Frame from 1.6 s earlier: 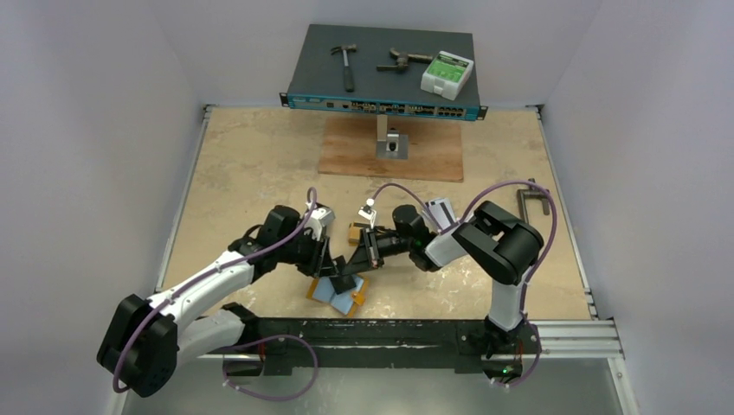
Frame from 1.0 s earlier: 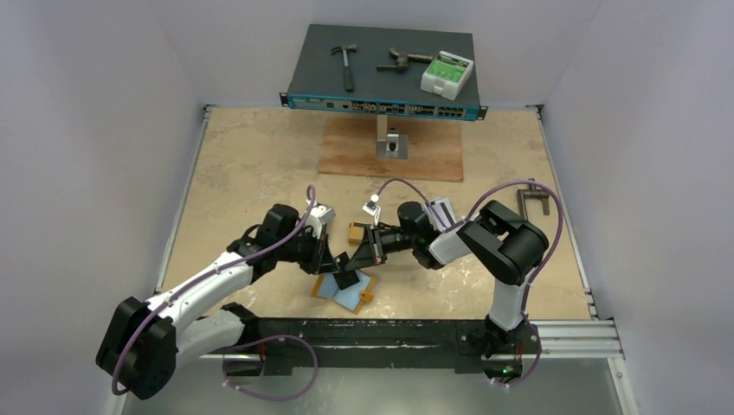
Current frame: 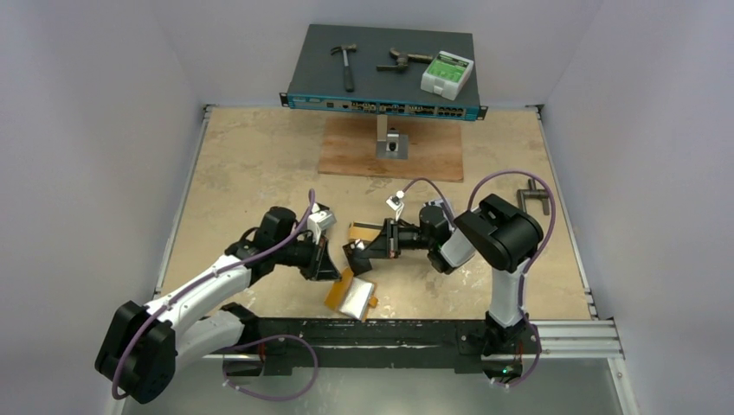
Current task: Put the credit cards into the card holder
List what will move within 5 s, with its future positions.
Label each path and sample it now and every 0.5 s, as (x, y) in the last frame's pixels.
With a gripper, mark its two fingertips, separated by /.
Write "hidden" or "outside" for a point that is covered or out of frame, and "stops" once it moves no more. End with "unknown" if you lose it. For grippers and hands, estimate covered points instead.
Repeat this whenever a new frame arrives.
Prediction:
black credit card: (357, 258) (370, 261) (382, 276) (385, 297) (380, 295) (368, 294) (358, 291) (355, 291) (352, 290) (351, 287) (350, 285)
robot's left gripper: (341, 276)/(341, 277) (330, 269)/(331, 269) (329, 268)/(329, 269) (329, 268)/(329, 268) (329, 268)/(330, 268) (330, 266)/(334, 268) (335, 270)/(340, 273) (336, 275)/(341, 279) (334, 264)/(350, 284) (334, 254)/(346, 282) (320, 258)/(341, 279)
robot's right gripper: (359, 254)/(359, 254) (368, 251)/(368, 251) (387, 277)/(388, 277) (386, 299)/(387, 299) (379, 291)/(379, 291) (360, 283)/(361, 283) (359, 287)/(359, 287) (353, 287)/(353, 287) (350, 284)/(351, 284) stops

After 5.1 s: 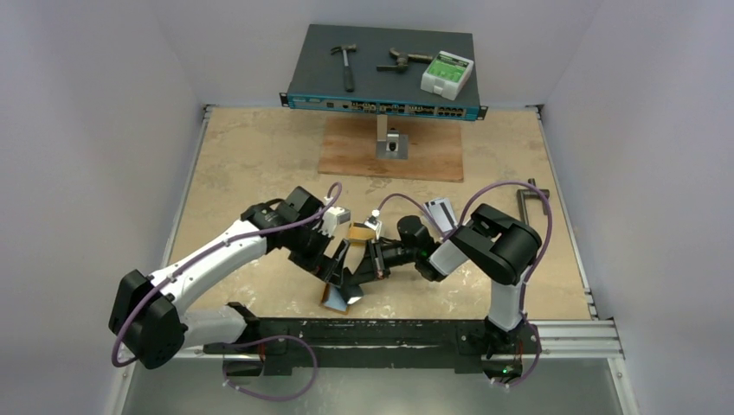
orange card holder with blue sleeves: (341, 293) (340, 292) (339, 291) (337, 292) (334, 293) (337, 283) (338, 283) (339, 284) (342, 277) (355, 224) (376, 158)
black credit card: (350, 284) (348, 288) (346, 291) (344, 289) (341, 286) (345, 283) (349, 281) (348, 277) (350, 273) (368, 236) (404, 181)
robot's left gripper: (317, 270)/(341, 284) (313, 283)/(337, 294) (316, 280)/(335, 289) (321, 281)/(327, 284) (323, 281)/(325, 282) (326, 268)/(327, 269) (328, 265)/(332, 267) (330, 266)/(333, 267) (330, 265)/(331, 265) (342, 205)/(342, 205) (345, 150)/(345, 151)
robot's right gripper: (348, 282)/(349, 282) (346, 282)/(346, 282) (344, 284)/(344, 284) (341, 289)/(341, 289) (339, 286)/(339, 286) (346, 279)/(347, 279) (347, 277)/(347, 277) (344, 272)/(344, 272) (347, 272)/(348, 272) (358, 231)/(358, 230) (408, 176)/(409, 174)

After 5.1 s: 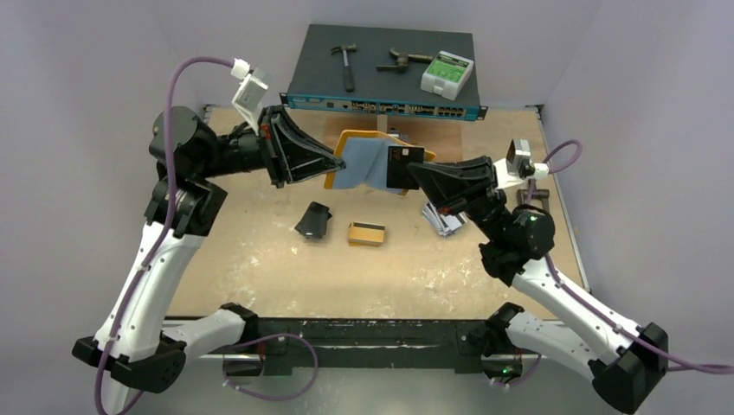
orange card holder with blue sleeves: (378, 162) (374, 163) (369, 165) (365, 166) (361, 167) (356, 170) (351, 173) stops
black credit card: (405, 167) (392, 166) (381, 164) (383, 164) (384, 164) (378, 162) (372, 160) (369, 163) (366, 170) (362, 176) (357, 178)
robot's left gripper: (343, 159)/(343, 160) (339, 169)/(339, 171) (338, 165)/(338, 166) (330, 157)/(330, 158) (333, 173)/(333, 174) (321, 180)/(321, 181) stops
robot's right gripper: (409, 163)/(410, 161) (402, 158)/(402, 157) (385, 160)/(385, 159) (365, 163)/(365, 162) (392, 159)/(392, 158) (384, 149)/(384, 148) (378, 153)/(377, 151) (377, 156)/(377, 155) (368, 166)/(368, 164) (367, 173)/(366, 172) (362, 180)/(362, 178)

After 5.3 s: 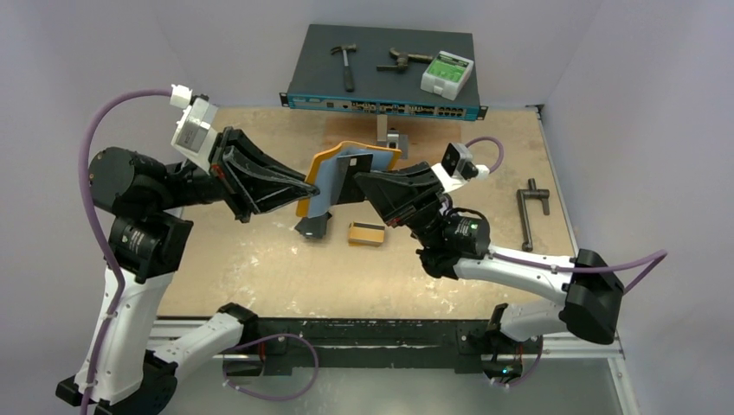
orange card holder with blue sleeves: (345, 177) (349, 176) (354, 176) (378, 210) (400, 246) (393, 264) (385, 273) stops
black credit card: (353, 179) (354, 178) (356, 179) (386, 206) (412, 232) (405, 250) (394, 267) (390, 273) (389, 275) stops
robot's left gripper: (319, 181)/(319, 183) (319, 173)/(319, 176) (330, 181)/(330, 184) (367, 203)/(367, 205) (390, 242)/(391, 242) (360, 272)/(361, 273) (357, 273)/(360, 274) (356, 276)/(362, 283) (363, 282)/(359, 291) (365, 291)/(357, 299) (372, 278)/(365, 286)
robot's right gripper: (355, 176)/(354, 174) (351, 171)/(351, 169) (358, 178)/(358, 176) (378, 203)/(378, 202) (412, 230)/(413, 229) (397, 251)/(397, 251) (383, 261)/(384, 261) (383, 277)/(384, 277) stops

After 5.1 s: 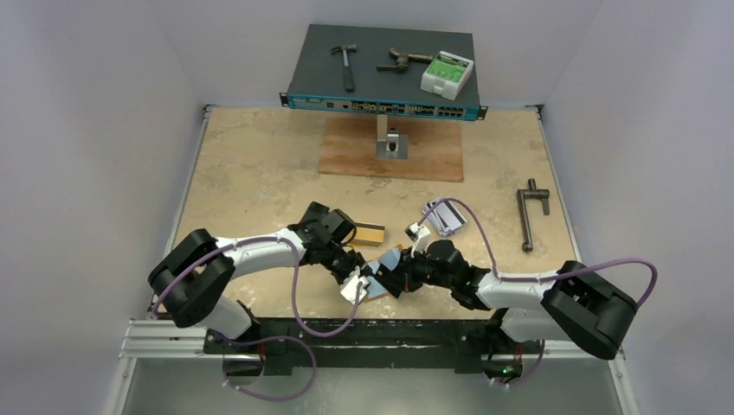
robot's left gripper: (374, 277)/(367, 284) (378, 285)/(372, 290) (377, 286)/(372, 291) (375, 289)/(370, 294) (375, 292)/(370, 296) (374, 293)/(369, 297) (374, 294)/(369, 298) (374, 290)/(368, 297) (369, 289)/(360, 298) (369, 290)/(364, 295) (371, 290)/(366, 295)
robot's right gripper: (384, 278)/(385, 278) (389, 269)/(390, 268) (391, 265)/(392, 265) (390, 258)/(391, 258) (387, 261)/(388, 260) (388, 261)/(389, 261) (382, 264)/(383, 264) stops

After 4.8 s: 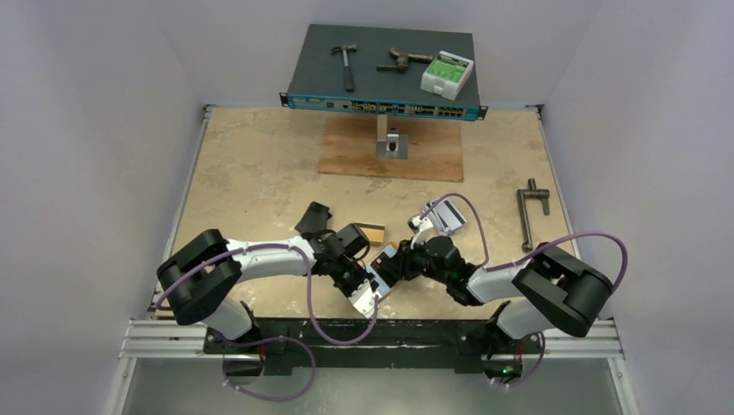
orange card holder with blue sleeves: (382, 272) (382, 272) (382, 273) (383, 275) (384, 277) (385, 278) (387, 279) (388, 279) (388, 280) stops
black credit card: (385, 271) (384, 272) (384, 273) (384, 275) (384, 276) (384, 277) (385, 279) (385, 280) (385, 281) stops
robot's right gripper: (383, 264)/(387, 262) (376, 268)/(379, 266) (374, 276)/(381, 271) (371, 278)/(387, 268) (372, 280)/(390, 269) (372, 282)/(390, 270) (375, 275)/(392, 266) (379, 282)/(396, 272) (375, 285)/(389, 276) (373, 290)/(386, 282) (373, 274)/(383, 268)

